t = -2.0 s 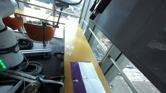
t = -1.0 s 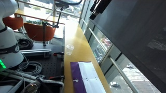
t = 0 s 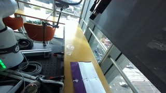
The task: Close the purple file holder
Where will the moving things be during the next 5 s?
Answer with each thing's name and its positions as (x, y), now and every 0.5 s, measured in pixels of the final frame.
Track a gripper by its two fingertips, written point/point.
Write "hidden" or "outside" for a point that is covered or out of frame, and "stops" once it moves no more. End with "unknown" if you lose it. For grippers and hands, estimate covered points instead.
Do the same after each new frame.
gripper: (91, 19)/(91, 12) (94, 38)/(93, 28) (97, 65)/(95, 53) (95, 86)/(93, 73) outside/(98, 85) outside/(100, 92) outside outside outside outside outside

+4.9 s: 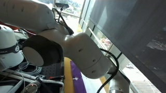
purple file holder with papers: (87, 78) (87, 77) (87, 79) (87, 81) (88, 85) (89, 88) (92, 86) (94, 85) (93, 85) stops
gripper: outside outside outside outside outside outside (115, 89)/(114, 89) (124, 88)/(124, 88) (120, 83)/(120, 83) (104, 80)/(104, 79) (98, 77)/(97, 77)

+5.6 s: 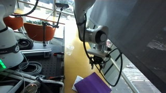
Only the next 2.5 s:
gripper: (100, 72)/(93, 69) (97, 65)/(89, 58) (100, 55)/(94, 45) (104, 49)/(97, 40) stops

